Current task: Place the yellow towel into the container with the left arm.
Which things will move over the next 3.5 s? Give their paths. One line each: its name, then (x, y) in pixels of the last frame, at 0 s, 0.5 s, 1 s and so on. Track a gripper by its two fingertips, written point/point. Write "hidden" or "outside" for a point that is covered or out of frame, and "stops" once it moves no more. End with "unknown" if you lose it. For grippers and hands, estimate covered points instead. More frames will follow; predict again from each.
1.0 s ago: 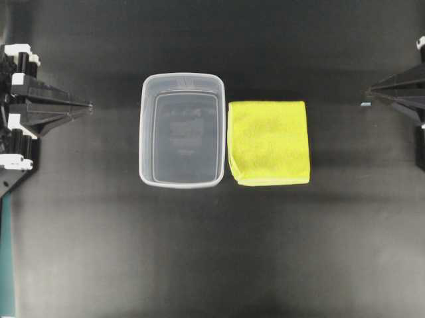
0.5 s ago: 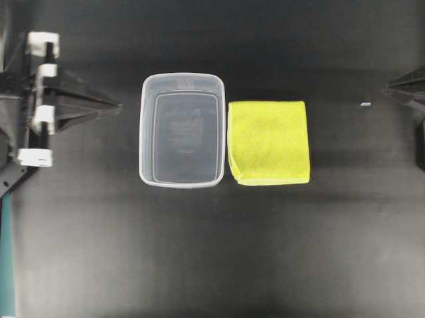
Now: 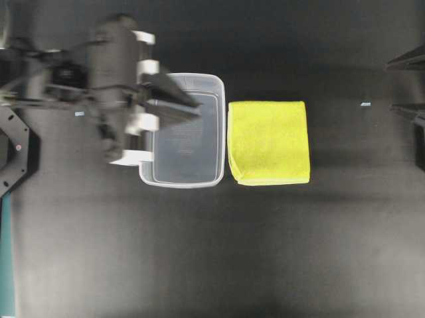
yellow towel: (269, 143) (269, 143) (269, 143) (270, 136) (270, 112) (206, 110) (191, 122) (185, 135)
robot's left gripper: (197, 99)/(197, 114) (258, 96)/(260, 145) (274, 116)/(275, 157) (271, 139)/(271, 146) (286, 104)/(287, 112) (211, 93)/(211, 102) (194, 105)/(194, 113) (183, 91)/(186, 138)
robot's right gripper: (399, 109)/(393, 56) (412, 104)/(406, 51) (413, 104)/(407, 51) (414, 104)/(407, 51) (419, 102)/(412, 49) (422, 102)/(414, 48) (416, 104)/(409, 52) (417, 104)/(410, 51)

